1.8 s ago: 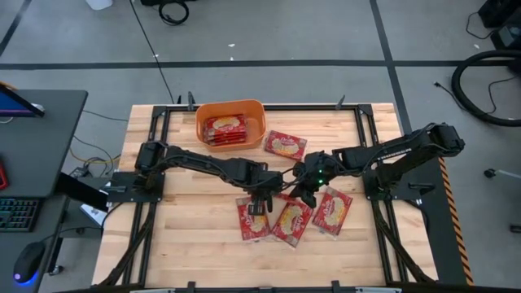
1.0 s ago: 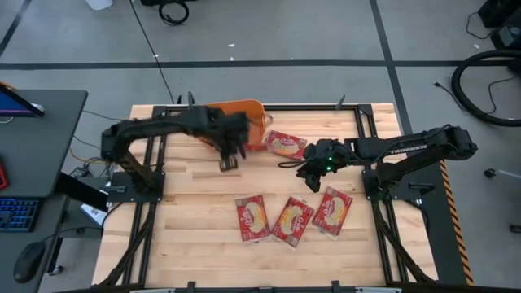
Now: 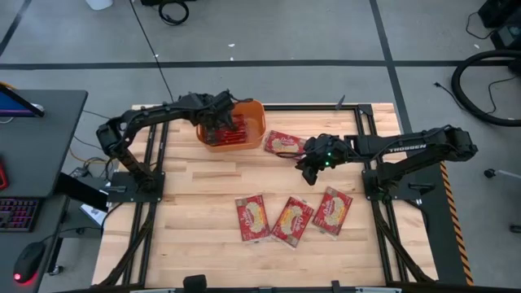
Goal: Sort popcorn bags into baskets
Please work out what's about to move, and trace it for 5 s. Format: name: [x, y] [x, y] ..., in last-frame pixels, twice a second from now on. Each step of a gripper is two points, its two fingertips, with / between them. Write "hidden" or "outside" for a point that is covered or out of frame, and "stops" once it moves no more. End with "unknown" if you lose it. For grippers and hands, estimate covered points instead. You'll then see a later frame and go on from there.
red popcorn bag: [285, 145] [285, 145] [285, 145] [285, 145] [286, 143] [287, 141] [278, 155] [277, 162] [275, 168] [273, 175] [254, 138]
robot's left gripper: [214, 121]/[215, 124] [215, 134]/[217, 141] [211, 147]/[213, 154] [204, 138]/[206, 146] [204, 137]/[206, 144] [214, 143]/[215, 150] [236, 152]/[237, 162] [257, 161]/[259, 176] [263, 172]/[265, 184] [262, 175]/[263, 177] [243, 141]/[244, 142]
robot's right gripper: [295, 167]/[297, 164] [296, 165]/[297, 161] [289, 165]/[290, 157] [293, 163]/[293, 153] [293, 156]/[295, 149] [294, 153]/[294, 152] [288, 162]/[288, 162] [287, 175]/[287, 175] [283, 173]/[283, 173] [281, 170]/[281, 168] [284, 142]/[283, 138]

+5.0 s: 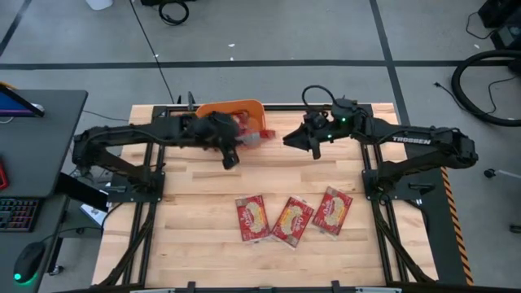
red popcorn bag: [254, 138] [234, 125] [227, 121] stops
red popcorn bag: [292, 221] [292, 221] [292, 221] [292, 221] [292, 221] [292, 221] [292, 221] [292, 221] [290, 219] [284, 221] [282, 223]
robot's left gripper: [243, 141]/[244, 142] [228, 125]/[228, 127] [222, 118]/[222, 119] [220, 120]/[221, 123] [213, 112]/[216, 119] [237, 137]/[238, 144] [238, 158]/[240, 164] [232, 163]/[234, 169] [230, 165]/[233, 171] stops
robot's right gripper: [284, 142]/[283, 138] [285, 149]/[285, 145] [284, 146]/[285, 142] [285, 146]/[286, 142] [285, 146]/[286, 142] [301, 172]/[301, 168] [311, 208]/[309, 200] [308, 231]/[303, 223] [305, 222]/[301, 215] [298, 217]/[295, 212] [295, 223]/[292, 219]

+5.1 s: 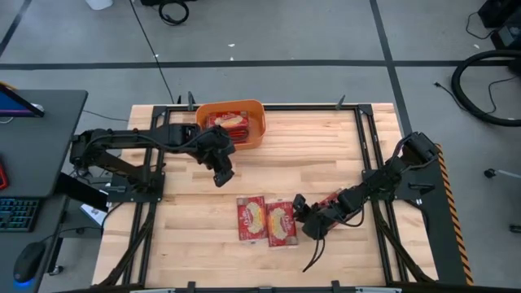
red popcorn bag: [282, 223] [280, 225] [274, 230] [275, 226] [276, 222] [276, 220] [276, 220] [276, 220] [275, 210] [274, 199] [274, 192]
robot's left gripper: [232, 168]/[235, 174] [233, 168]/[235, 174] [234, 169]/[236, 175] [242, 175]/[244, 182] [248, 190]/[250, 199] [258, 204]/[256, 213] [264, 201]/[259, 209] [265, 204]/[260, 210] [259, 204]/[259, 204] [256, 195]/[256, 195] [256, 195]/[256, 195]
robot's right gripper: [296, 220]/[292, 217] [293, 220]/[289, 217] [287, 224]/[283, 222] [286, 215]/[285, 215] [290, 209]/[290, 208] [293, 208]/[293, 205] [302, 207]/[302, 204] [299, 208]/[299, 205] [297, 208]/[297, 205] [282, 200]/[282, 193] [279, 214]/[279, 199]

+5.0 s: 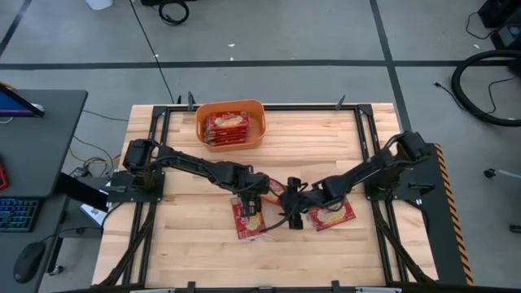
red popcorn bag: [274, 192] [274, 192] [273, 191] [272, 191] [271, 190] [272, 190] [274, 188] [275, 187] [276, 185] [277, 181] [270, 167]
robot's left gripper: [256, 195]/[256, 195] [256, 196]/[256, 196] [265, 190]/[264, 199] [266, 192]/[264, 203] [265, 191]/[264, 200] [265, 195]/[264, 195] [264, 190]/[264, 190] [273, 184]/[273, 184] [274, 183]/[275, 189] [271, 178]/[271, 191] [268, 179]/[268, 180]
robot's right gripper: [279, 214]/[279, 199] [278, 207]/[278, 195] [282, 207]/[281, 195] [289, 196]/[289, 184] [289, 196]/[290, 184] [289, 200]/[290, 188] [285, 202]/[285, 190] [285, 192]/[285, 182] [286, 189]/[286, 187] [282, 181]/[282, 180] [282, 178]/[282, 175]

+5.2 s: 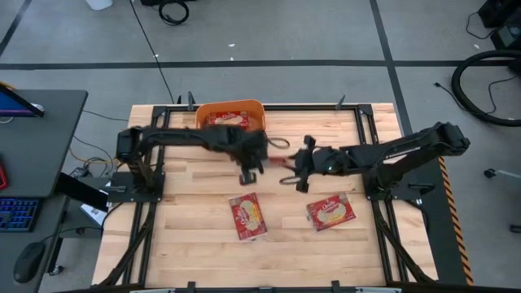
red popcorn bag: [265, 160] [237, 118] [228, 120] stops
red popcorn bag: [247, 216] [247, 216] [247, 216] [247, 216] [247, 216] [247, 216] [247, 216] [249, 216] [251, 204] [252, 172] [245, 140]
robot's left gripper: [259, 166]/[259, 168] [231, 122]/[231, 123] [220, 114]/[221, 115] [219, 112]/[221, 123] [240, 155]/[238, 167] [244, 190]/[239, 201] [243, 207]/[237, 217] [243, 211]/[237, 220] [243, 216]/[242, 217] [251, 197]/[251, 198] [231, 142]/[231, 143]
robot's right gripper: [283, 166]/[284, 159] [289, 153]/[293, 143] [287, 154]/[292, 146] [289, 156]/[293, 147] [289, 166]/[292, 157] [289, 173]/[291, 164] [291, 182]/[292, 172] [291, 182]/[293, 172] [291, 185]/[292, 176] [289, 194]/[288, 182] [289, 170]/[292, 159]

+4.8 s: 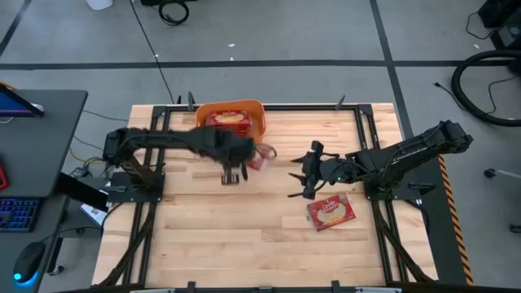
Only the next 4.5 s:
red popcorn bag: [253, 153] [232, 120] [228, 116] stops
red popcorn bag: [331, 212] [331, 212] [331, 212] [331, 212] [331, 212] [331, 212] [314, 200] [294, 184] [290, 181] [290, 181]
robot's left gripper: [239, 162]/[239, 163] [220, 121]/[220, 122] [217, 113]/[218, 120] [224, 121]/[226, 129] [235, 142]/[236, 150] [228, 138]/[231, 147] [232, 146]/[234, 155] [233, 167]/[234, 176] stops
robot's right gripper: [289, 173]/[291, 162] [288, 170]/[291, 158] [289, 170]/[292, 159] [295, 181]/[296, 170] [324, 212]/[321, 202] [334, 222]/[335, 212] [292, 197]/[294, 187] [292, 187]/[290, 177] [303, 188]/[299, 180] [302, 191]/[299, 183]

